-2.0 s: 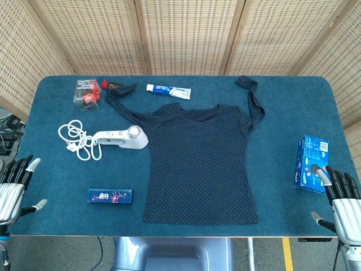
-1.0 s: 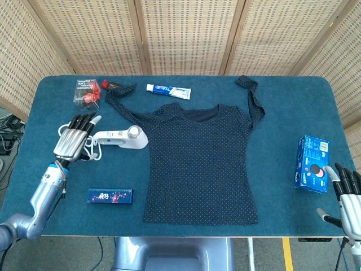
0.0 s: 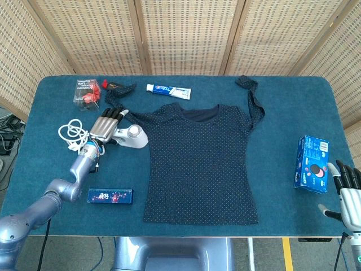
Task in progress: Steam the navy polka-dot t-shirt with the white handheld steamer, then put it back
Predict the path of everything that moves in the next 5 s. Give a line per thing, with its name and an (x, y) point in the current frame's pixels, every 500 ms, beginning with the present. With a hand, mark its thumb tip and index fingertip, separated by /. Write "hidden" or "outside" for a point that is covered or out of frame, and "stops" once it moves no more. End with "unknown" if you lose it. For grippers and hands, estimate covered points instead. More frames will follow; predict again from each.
white handheld steamer: (121, 137) (122, 135) (122, 133) (123, 135) (139, 137) (181, 153) (195, 167) (196, 171) (185, 167) (172, 162) (182, 176)
left robot hand: (120, 142)/(128, 110) (122, 139)/(129, 107) (121, 136)/(125, 121) (117, 138)/(123, 123) (131, 140)/(139, 125) (172, 153)/(183, 141) (188, 167)/(199, 157) (190, 171)/(201, 162) (179, 166)/(188, 157) (165, 162)/(174, 153) (174, 174)/(186, 167)

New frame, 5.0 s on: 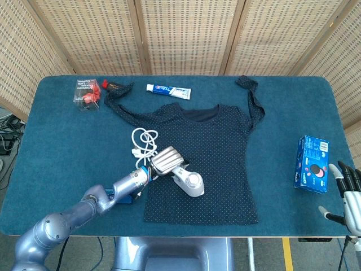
white handheld steamer: (182, 176) (189, 187) (182, 182) (170, 176) (171, 191) (173, 197) (165, 185) (161, 178) (170, 182) (175, 169) (174, 171)
left robot hand: (174, 174)/(186, 167) (181, 184)/(193, 178) (174, 179)/(186, 173) (163, 173)/(174, 167) (164, 188)/(177, 183) (166, 193)/(180, 188) (159, 182)/(172, 176) (154, 176)/(167, 169) (163, 179)/(177, 172) (168, 168)/(181, 159) (167, 170)/(179, 162)

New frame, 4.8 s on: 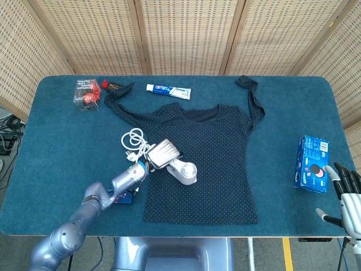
white handheld steamer: (175, 167) (173, 177) (172, 183) (166, 181) (164, 182) (168, 193) (163, 194) (150, 181) (117, 157) (99, 140) (105, 140)
left robot hand: (168, 167)/(180, 158) (166, 176)/(179, 168) (165, 181)/(178, 174) (159, 178)/(173, 171) (157, 180)/(170, 173) (161, 190)/(175, 185) (156, 190)/(170, 185) (143, 179)/(156, 171) (109, 158)/(119, 147) (91, 143)/(99, 130) (99, 143)/(105, 130)
right robot hand: (316, 209)/(326, 166) (315, 209)/(324, 167) (315, 210)/(324, 167) (314, 210)/(323, 167) (314, 211)/(322, 167) (314, 211)/(323, 167) (314, 211)/(322, 168) (311, 212)/(319, 168) (309, 213)/(315, 170) (306, 214)/(311, 171) (306, 214)/(311, 171)

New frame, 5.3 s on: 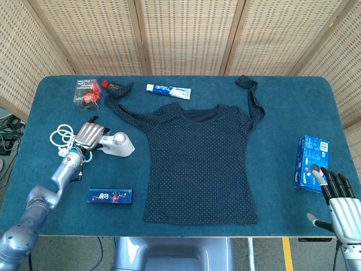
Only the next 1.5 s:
white handheld steamer: (108, 144) (106, 149) (108, 154) (108, 154)
left robot hand: (103, 146)/(109, 133) (99, 153)/(107, 134) (94, 163)/(102, 126) (74, 165)/(76, 126)

